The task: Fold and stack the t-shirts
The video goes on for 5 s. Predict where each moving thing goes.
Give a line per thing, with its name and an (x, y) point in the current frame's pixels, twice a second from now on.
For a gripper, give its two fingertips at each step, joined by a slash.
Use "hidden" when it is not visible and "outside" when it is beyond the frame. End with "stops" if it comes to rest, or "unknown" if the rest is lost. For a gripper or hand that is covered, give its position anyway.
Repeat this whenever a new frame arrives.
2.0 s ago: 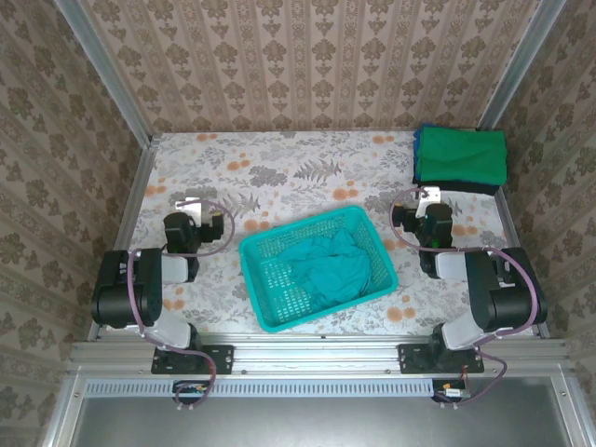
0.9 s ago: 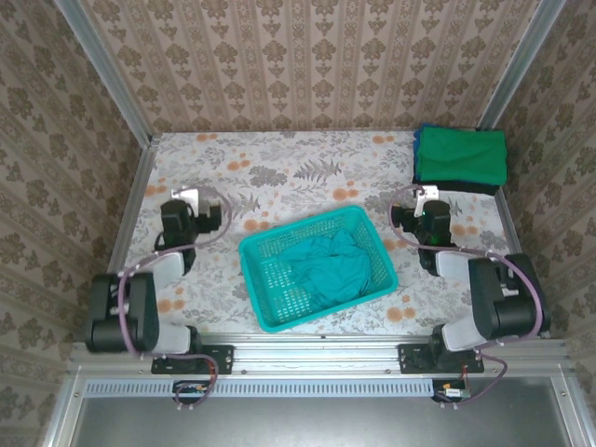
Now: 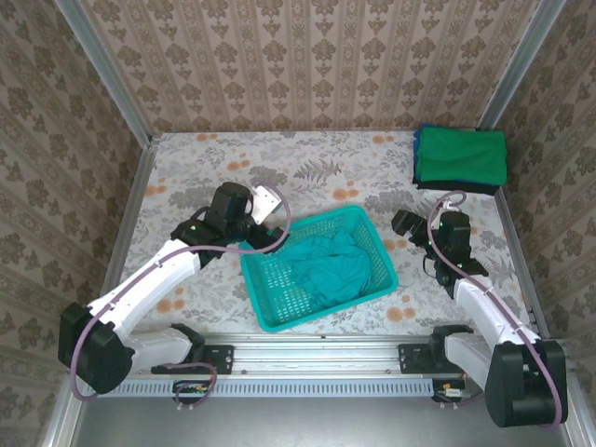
teal plastic basket: (318, 267) (318, 267) (314, 258) (306, 247) (269, 218) (232, 189) (220, 180) (212, 177) (170, 173) (161, 166) (159, 165)
teal t-shirt with star print: (328, 268) (328, 268) (323, 257) (313, 245) (275, 218) (236, 191) (223, 183) (216, 180) (179, 176) (170, 170) (169, 170)
robot's left gripper: (258, 207)/(284, 231) (278, 228)/(289, 252) (281, 224)/(287, 240) (257, 214)/(261, 218) (180, 187)/(184, 189) (167, 162)/(197, 175) (257, 169)/(284, 184) (246, 195)/(252, 197) (208, 187)/(211, 188) (196, 176)/(199, 178) (187, 171)/(203, 175)

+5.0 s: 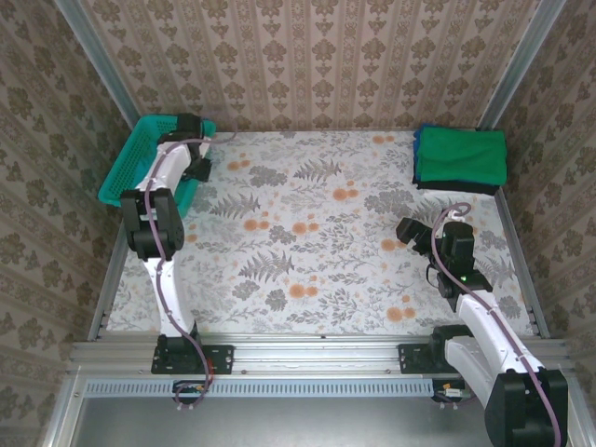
teal t-shirt with star print: (169, 170) (169, 170) (169, 170) (169, 170) (161, 145) (239, 140) (300, 176) (303, 194) (301, 194) (300, 193) (296, 188)
robot's left gripper: (188, 173)/(201, 176) (166, 143)/(201, 145) (163, 173)/(186, 167) (173, 176)/(190, 169) (161, 134)/(162, 134) (223, 62)/(223, 62) (260, 98)/(262, 98) (242, 184)/(265, 185) (297, 233)/(319, 246) (294, 235)/(294, 235) (249, 204)/(249, 204)
robot's right gripper: (404, 221)/(431, 234) (404, 221)/(431, 234) (404, 223)/(431, 235) (404, 223)/(431, 235) (394, 217)/(420, 227) (361, 199)/(388, 197) (366, 210)/(395, 208) (375, 223)/(404, 227) (383, 196)/(405, 204) (383, 192)/(400, 199) (391, 195)/(392, 195)

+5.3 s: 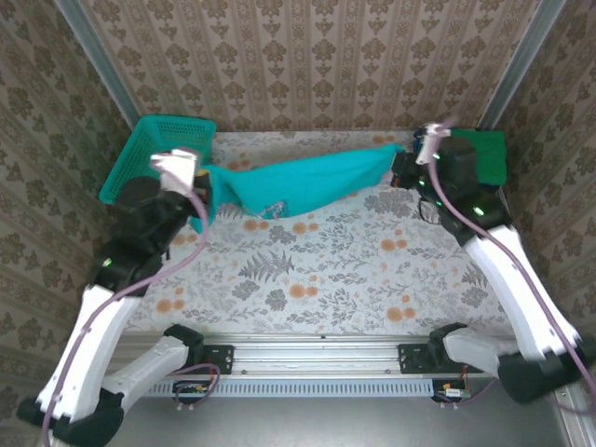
teal t-shirt with star print: (294, 184) (301, 188) (297, 192) (303, 198) (312, 204) (314, 209) stops
robot's left gripper: (204, 170)/(205, 170) (196, 103)/(197, 103) (135, 128)/(136, 128) (200, 93)/(200, 93) (235, 125)/(249, 130) (211, 218)/(229, 216) (220, 267)/(235, 263) (241, 246)/(241, 246) (241, 223)/(249, 222) (238, 256)/(251, 254) (225, 252)/(242, 250)
robot's right gripper: (398, 157)/(399, 157) (413, 137)/(414, 137) (448, 164)/(449, 163) (421, 143)/(422, 143) (393, 152)/(409, 155) (373, 256)/(396, 258) (373, 276)/(389, 278) (391, 265)/(392, 265) (395, 245)/(395, 245) (394, 247)/(395, 247) (395, 249)/(396, 249)

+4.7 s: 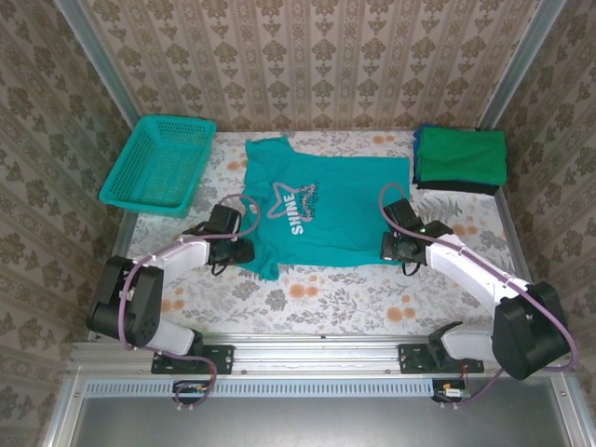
teal t-shirt with star print: (319, 209) (319, 209) (319, 209) (315, 209) (315, 224) (315, 229) (313, 227) stops
robot's left gripper: (234, 256)/(248, 254) (225, 256)/(240, 254) (236, 258)/(237, 258) (227, 232)/(227, 232) (228, 255)/(238, 254) (251, 193)/(261, 194) (242, 162)/(250, 161) (234, 166)/(245, 166) (233, 205)/(247, 206) (237, 202)/(245, 201) (224, 175)/(225, 175)
robot's right gripper: (395, 249)/(396, 250) (395, 250)/(395, 250) (395, 248)/(396, 248) (398, 235)/(399, 235) (402, 247)/(407, 247) (375, 239)/(389, 240) (363, 250)/(378, 251) (377, 261)/(391, 263) (373, 242)/(387, 244) (373, 248)/(387, 250) (377, 250)/(389, 252)

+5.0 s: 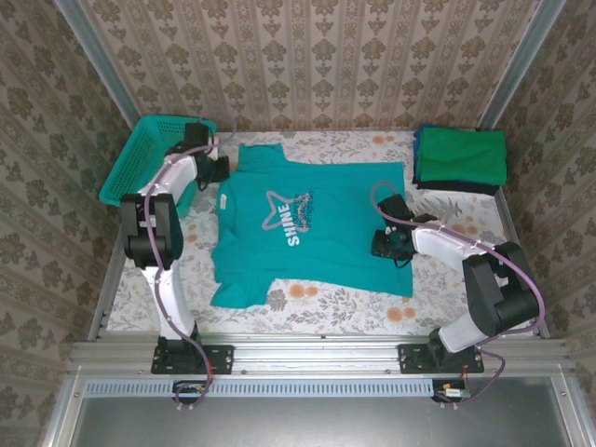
teal t-shirt with star print: (309, 226) (299, 216) (299, 215) (301, 216) (303, 217) (303, 219) stops
robot's left gripper: (225, 176)/(225, 176) (216, 186)/(227, 186) (219, 249)/(235, 249) (239, 305)/(252, 304) (233, 276)/(251, 273) (238, 289)/(251, 288) (255, 305)/(270, 305) (222, 299)/(242, 295) (213, 314)/(231, 310) (217, 312)/(233, 310) (237, 304)/(237, 304)
robot's right gripper: (377, 250)/(389, 252) (374, 253)/(386, 255) (359, 264)/(372, 264) (374, 250)/(388, 252) (376, 245)/(391, 247) (377, 250)/(395, 253) (379, 253)/(398, 256) (395, 275)/(416, 282) (394, 282)/(415, 290) (391, 281)/(410, 288) (395, 278)/(413, 285)

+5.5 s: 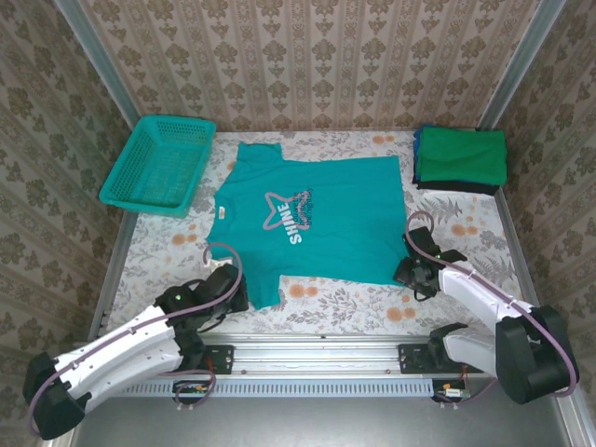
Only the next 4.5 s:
teal t-shirt with star print: (304, 223) (304, 223) (305, 223) (312, 222) (315, 212) (316, 208) stops
robot's left gripper: (242, 293)/(242, 293) (235, 282)/(236, 282) (229, 279)/(229, 279) (234, 254)/(234, 254) (251, 207)/(251, 207) (239, 204)/(239, 204) (234, 200)/(235, 200) (240, 193)/(241, 193) (231, 194)/(240, 194) (236, 206)/(246, 206)
robot's right gripper: (402, 276)/(419, 284) (399, 276)/(413, 281) (409, 272)/(410, 272) (413, 258)/(415, 259) (405, 235)/(408, 236) (409, 226)/(411, 226) (407, 214)/(411, 216) (407, 214)/(411, 215) (406, 207)/(419, 211) (390, 216)/(402, 219)

